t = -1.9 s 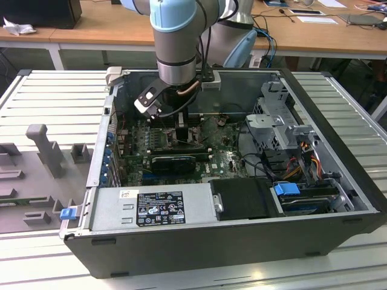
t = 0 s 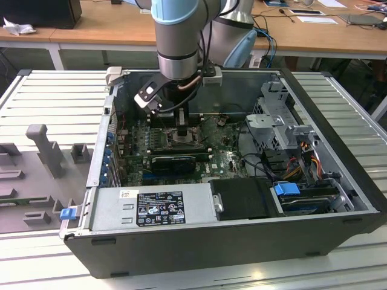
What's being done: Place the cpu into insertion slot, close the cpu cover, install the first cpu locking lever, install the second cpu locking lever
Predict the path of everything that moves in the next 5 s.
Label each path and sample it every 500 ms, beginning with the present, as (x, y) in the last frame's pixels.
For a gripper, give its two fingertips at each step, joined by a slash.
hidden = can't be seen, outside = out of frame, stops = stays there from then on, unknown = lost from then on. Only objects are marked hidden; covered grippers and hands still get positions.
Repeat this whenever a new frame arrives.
gripper: (183, 142)/(183, 142) (183, 141)/(183, 141) (184, 139)/(184, 139) (187, 137)/(187, 137) (188, 130)/(188, 129) (191, 124)/(191, 124) (201, 123)/(201, 123) (205, 122)/(205, 122) (211, 125)/(211, 125) (217, 127)/(217, 126) (223, 128)/(223, 127)

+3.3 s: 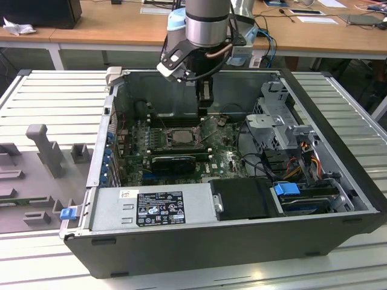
metal CPU cover frame: (207, 129) (207, 129) (207, 129) (207, 129) (207, 129) (204, 129) (201, 128) (198, 128) (194, 130) (190, 132) (186, 135)
gripper: (202, 122)/(202, 122) (209, 124)/(208, 123) (214, 126)/(214, 126) (221, 127)/(221, 127) (225, 129)/(225, 129) (222, 130)/(222, 130) (217, 130)/(217, 130) (212, 131)/(212, 130) (209, 131)/(209, 131) (201, 131)/(201, 131) (194, 133)/(194, 133)

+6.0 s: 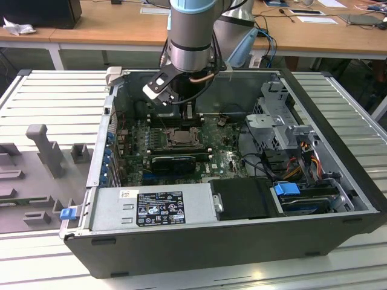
gripper: (185, 138)/(185, 137) (183, 138)/(183, 138) (182, 137)/(182, 137) (182, 135)/(182, 135) (182, 130)/(182, 130) (182, 125)/(182, 125) stops

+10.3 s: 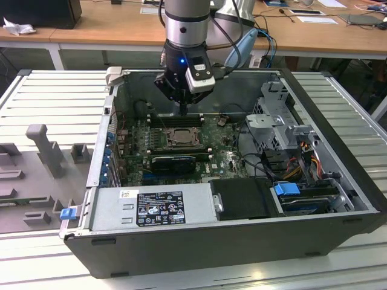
gripper: (184, 122)/(183, 122) (183, 122)/(183, 122) (182, 122)/(182, 122) (179, 122)/(179, 122) (178, 123)/(178, 123) (172, 123)/(171, 123) (160, 126)/(160, 126) (153, 127)/(152, 127) (150, 128)/(150, 128) (150, 125)/(149, 125) (150, 122)/(149, 122)

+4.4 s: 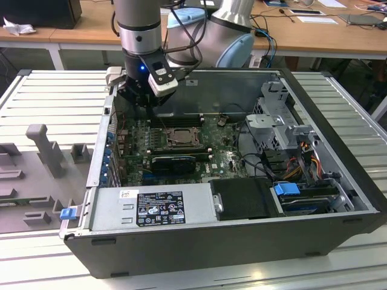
metal CPU locking lever: (160, 120) (161, 120) (165, 121) (174, 122) (180, 123) stops
gripper: (150, 125)/(149, 125) (150, 123)/(149, 123) (154, 121)/(153, 121) (168, 121)/(167, 121) (176, 121)/(176, 121) (176, 122)/(176, 122) (178, 125)/(178, 125) (179, 126)/(179, 126) (180, 126)/(180, 126) (182, 126)/(182, 126) (184, 126)/(184, 126)

